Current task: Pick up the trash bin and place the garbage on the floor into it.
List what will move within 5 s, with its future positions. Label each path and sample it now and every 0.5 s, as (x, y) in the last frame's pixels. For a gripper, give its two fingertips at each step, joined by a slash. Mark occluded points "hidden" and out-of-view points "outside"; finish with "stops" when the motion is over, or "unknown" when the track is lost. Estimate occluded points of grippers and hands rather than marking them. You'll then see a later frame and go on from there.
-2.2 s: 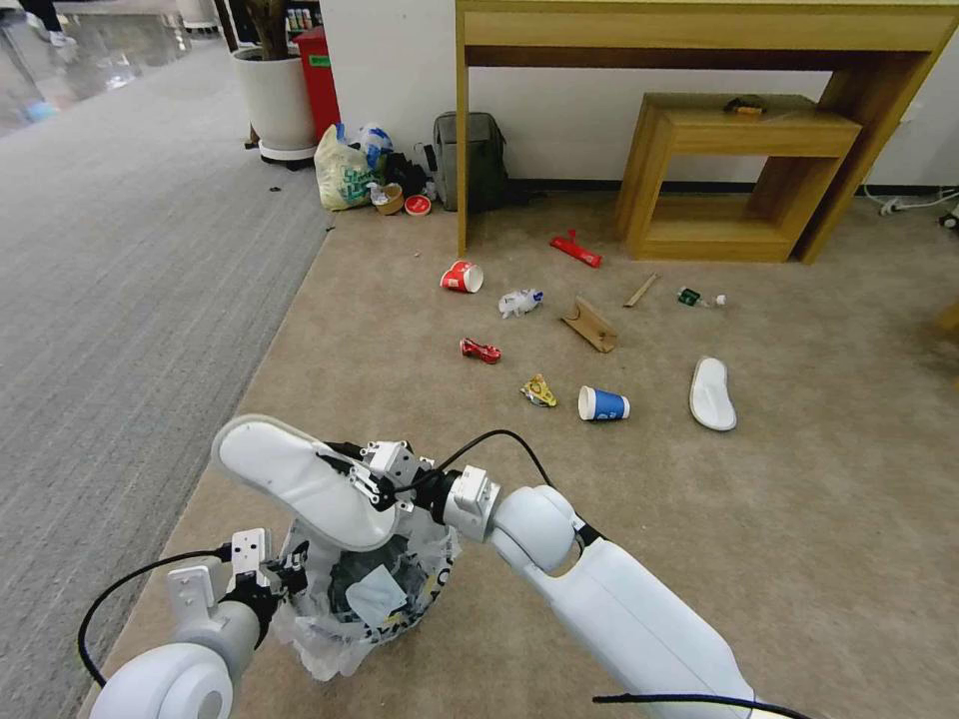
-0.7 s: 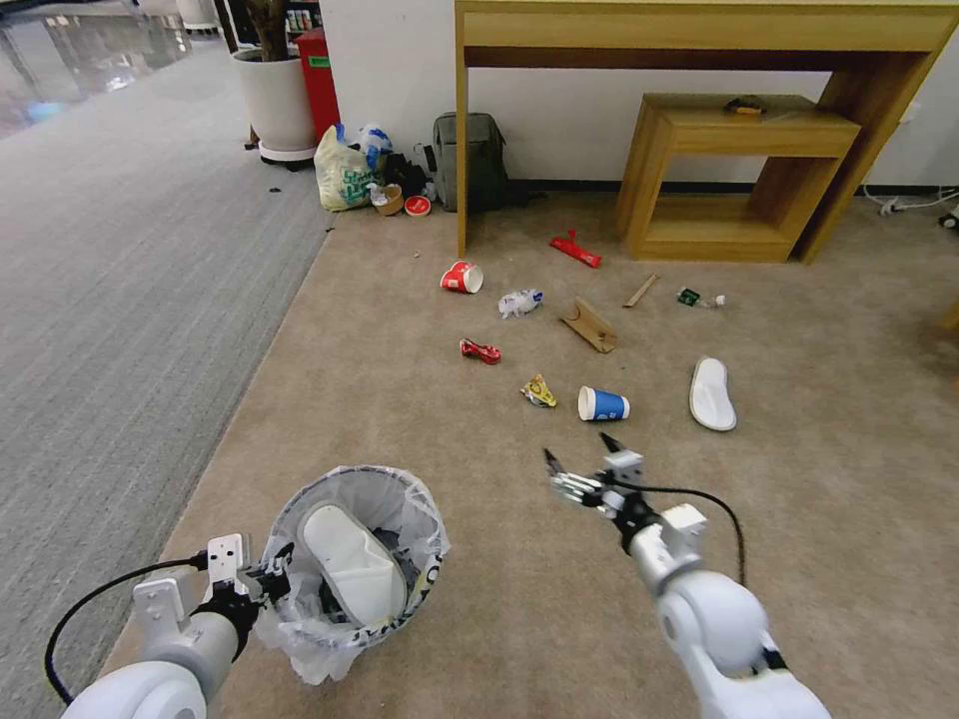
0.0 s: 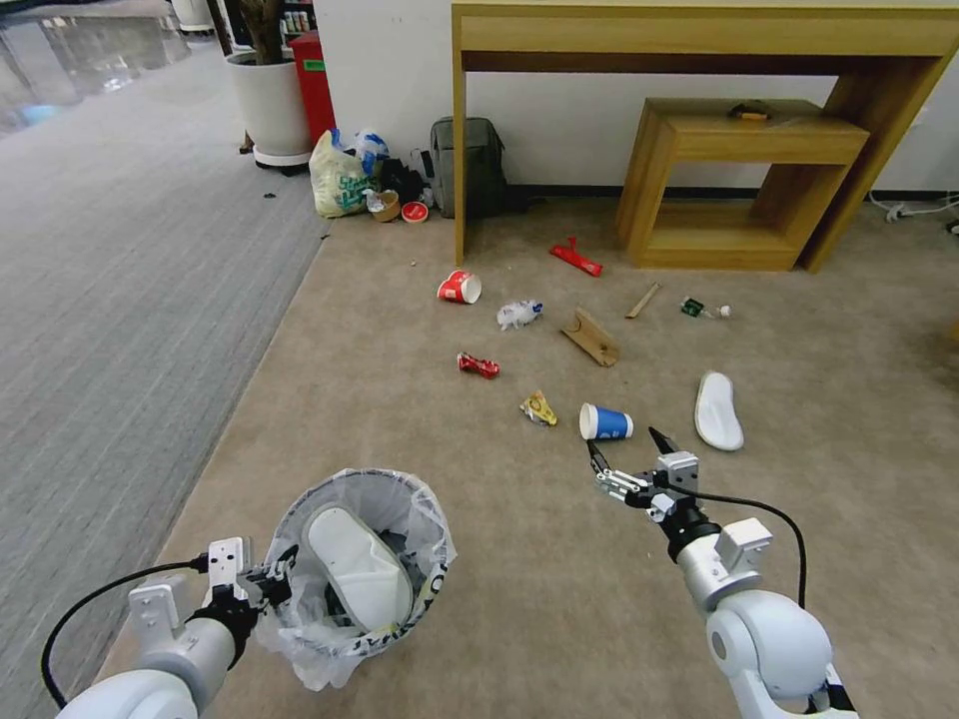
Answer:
blue paper cup: (605, 422) (615, 467) (629, 520) (643, 567) (647, 580) stops
crumpled yellow wrapper: (538, 409) (543, 451) (549, 501) (556, 544) (557, 556) stops
white slipper: (718, 412) (738, 454) (764, 504) (788, 547) (794, 559) stops
robot's right gripper: (651, 431)/(590, 444) (646, 435)/(585, 448) (640, 437)/(580, 451) (641, 445)/(581, 458) (668, 484)/(611, 496) (671, 530)/(616, 537) (662, 572)/(606, 567) (668, 580)/(611, 574) (670, 573)/(614, 565) (670, 574)/(615, 571) (656, 564)/(602, 562)

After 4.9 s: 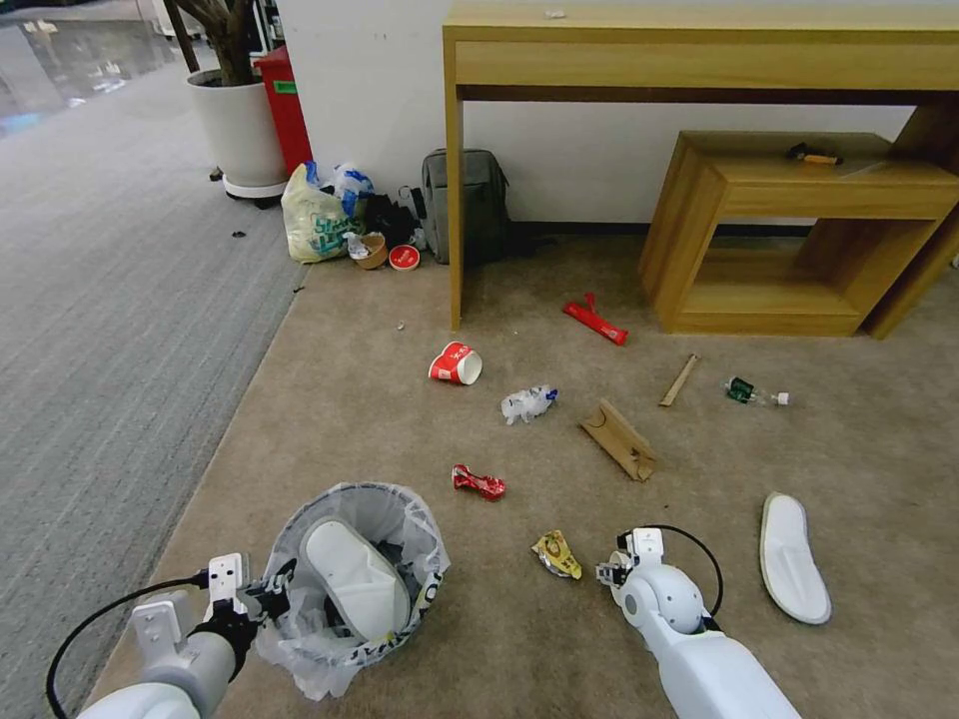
trash bin with white liner: (355, 581) (355, 584) (357, 584) (356, 585) (353, 587) (352, 589) (351, 589) (352, 586) (358, 582) (368, 577) (384, 576)
white slipper: (355, 580) (355, 583) (357, 583) (356, 584) (353, 586) (350, 586) (350, 586) (351, 584) (357, 579) (366, 574) (380, 574)
blue paper cup: (647, 580) (646, 581) (646, 581) (644, 588) (641, 596) (642, 602) (644, 602) (645, 600) (648, 567) (637, 473) (538, 432)
robot's left gripper: (294, 566)/(294, 566) (294, 567)/(295, 567) (296, 568)/(296, 568) (295, 569)/(296, 569) (293, 572)/(294, 572) (292, 571)/(292, 571) (290, 571)/(290, 571) (291, 571)/(291, 571) (296, 566)/(296, 566) (307, 557)/(308, 557) (322, 556)/(323, 555)
robot's right gripper: (661, 566)/(606, 564) (641, 565)/(588, 563) (649, 571)/(594, 567) (639, 576)/(585, 570) (643, 585)/(589, 579) (644, 592)/(602, 587) (625, 590)/(615, 589) (624, 584)/(624, 584) (645, 550)/(645, 549) (677, 466)/(677, 466) (541, 370)/(540, 370)

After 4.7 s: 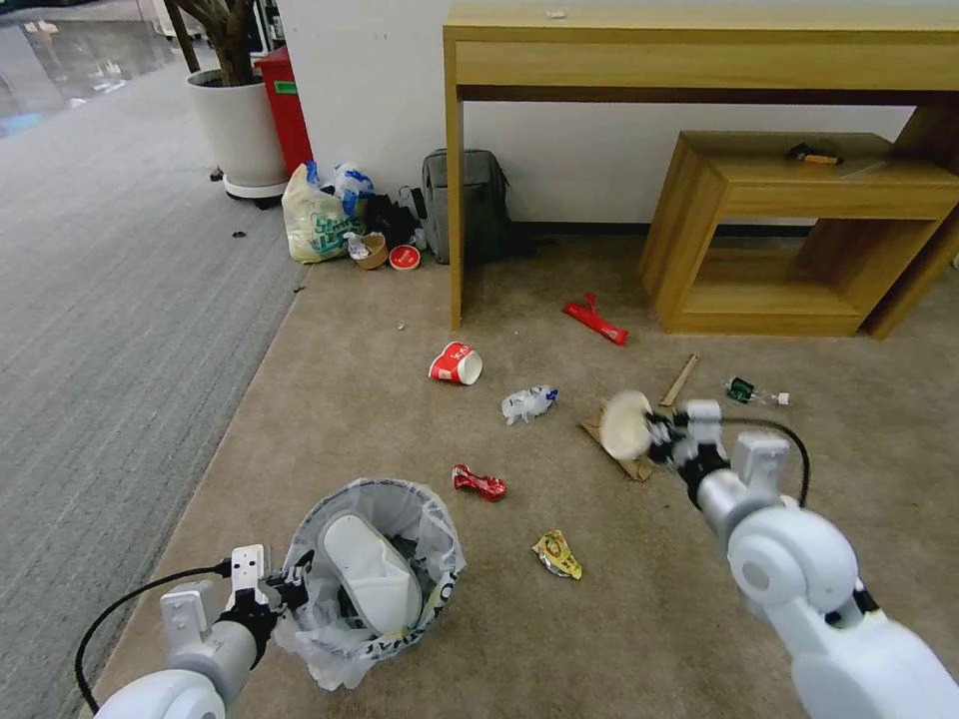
trash bin with white liner: (373, 575) (391, 576) (403, 578) (400, 576) (391, 575) (384, 574) (384, 577) stops
white slipper: (370, 572) (386, 575) (397, 578) (392, 575) (382, 572) (375, 571) (375, 574) stops
blue paper cup: (628, 425) (478, 437) (427, 533) (433, 575) (408, 598) (406, 598) (406, 601) stops
crumpled yellow wrapper: (557, 556) (557, 556) hidden hidden (557, 556) (557, 556) (557, 556) (557, 555) (554, 550) (554, 524) (539, 464)
robot's left gripper: (312, 556)/(313, 556) (331, 555)/(331, 555) (343, 557)/(343, 557) (339, 557)/(339, 557) (327, 555)/(327, 555) (320, 557)/(321, 557) stops
robot's right gripper: (638, 402)/(638, 402) (490, 398)/(490, 398) (450, 518)/(450, 518) (465, 517)/(446, 523) (546, 463)/(501, 474) (567, 494)/(536, 525) (587, 527)/(556, 558) (572, 541)/(545, 562) (556, 547)/(546, 554) (554, 537)/(554, 537) (552, 450)/(552, 450)

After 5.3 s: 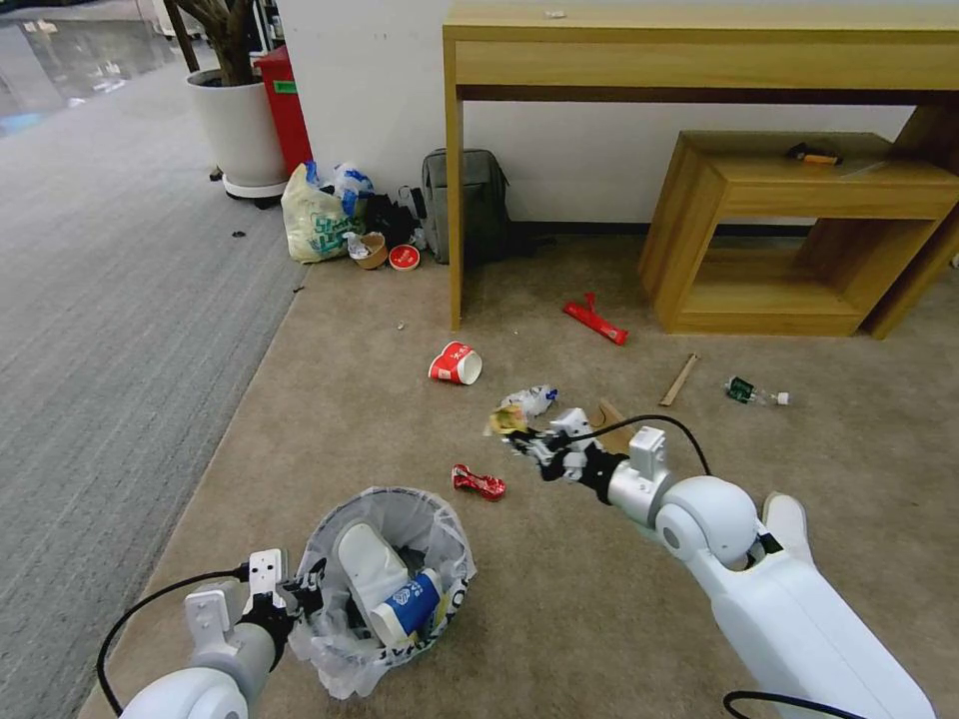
crumpled yellow wrapper: (508, 424) (399, 484) (413, 532) (427, 581) (429, 585) (429, 584) (430, 585) (432, 587) stops
white slipper: (794, 559) (794, 559) (794, 559) (794, 559) (794, 559) (794, 559) (794, 559) (786, 559) (763, 558) (719, 557) (665, 556)
robot's right gripper: (495, 431)/(495, 431) (389, 511)/(389, 511) (400, 554)/(388, 573) (421, 531)/(387, 585) (512, 448)/(464, 483) (640, 457)/(582, 480) (692, 474)/(626, 490) (694, 473)/(628, 489) (697, 479)/(631, 496) (695, 483)/(629, 501) (692, 488)/(626, 506)

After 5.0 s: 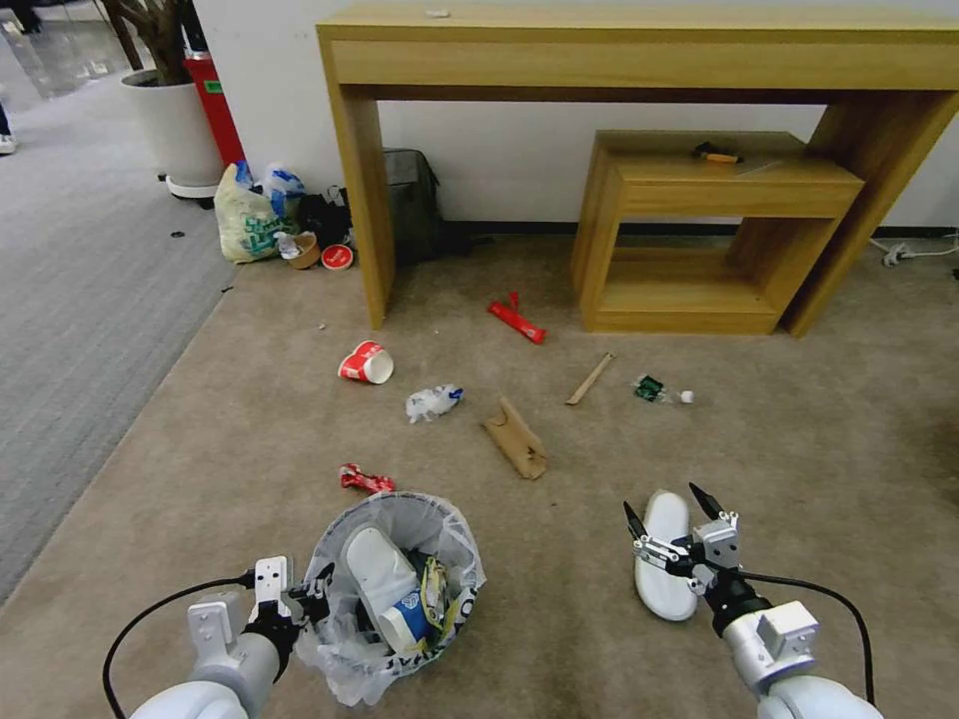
trash bin with white liner: (393, 590) (394, 590) (393, 590) (393, 594) (392, 596) (390, 598) (390, 597) (392, 595) (394, 593) (402, 590) (415, 590)
white slipper: (385, 587) (386, 587) (385, 587) (385, 591) (384, 593) (383, 595) (383, 594) (385, 592) (387, 590) (394, 587) (406, 588)
white slipper: (665, 556) (615, 556) (595, 555) (592, 554) (592, 554) (592, 554) (598, 542) (614, 511) (629, 479) (522, 407) (421, 418)
robot's left gripper: (332, 570)/(332, 570) (334, 570)/(334, 570) (332, 570)/(333, 570) (333, 575)/(333, 575) (329, 578)/(329, 578) (329, 578)/(330, 578) (329, 577)/(329, 577) (330, 576)/(330, 576) (333, 573)/(333, 573) (337, 567)/(338, 567) (358, 565)/(358, 565)
robot's right gripper: (692, 488)/(626, 506) (694, 497)/(630, 515) (686, 521)/(627, 534) (659, 537)/(605, 543) (627, 556)/(575, 559) (613, 551)/(572, 553) (600, 555)/(584, 556) (607, 547)/(607, 547) (629, 468)/(629, 468) (522, 395)/(522, 395) (429, 434)/(429, 434)

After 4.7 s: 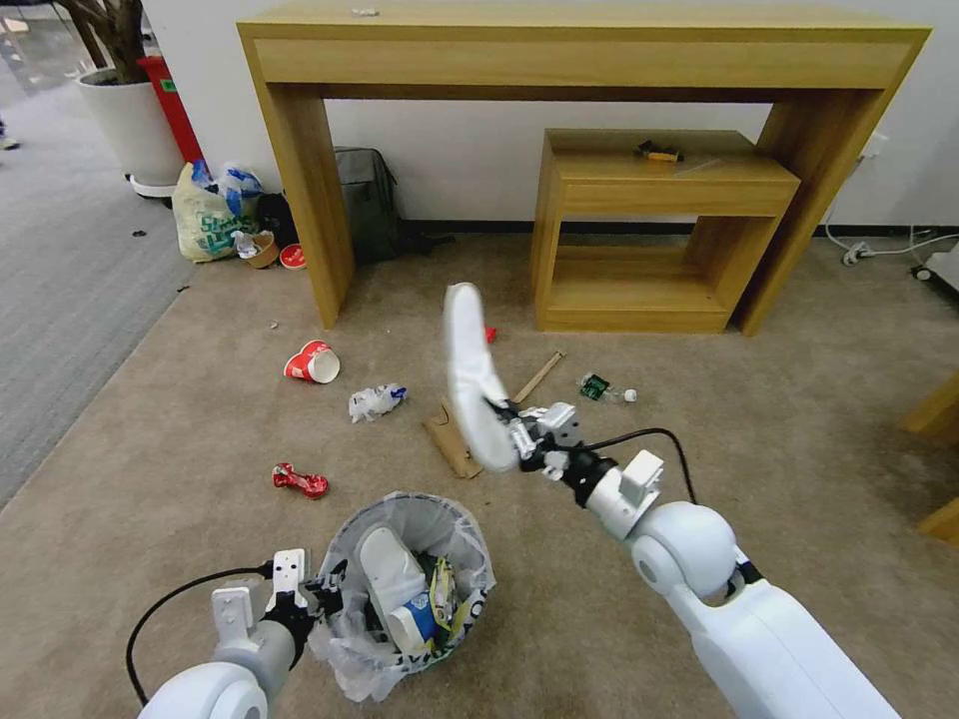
white slipper: (479, 377) (397, 442) (376, 496) (386, 516) (395, 535) (392, 542) (385, 546) (382, 547) stops
robot's right gripper: (488, 399)/(488, 399) (399, 474)/(399, 475) (389, 514)/(389, 514) (396, 519)/(385, 537) (409, 510)/(377, 562) (438, 478)/(394, 535) (554, 443)/(499, 473) (664, 423)/(598, 439) (652, 420)/(586, 437) (640, 423)/(574, 441) (634, 427)/(569, 445)

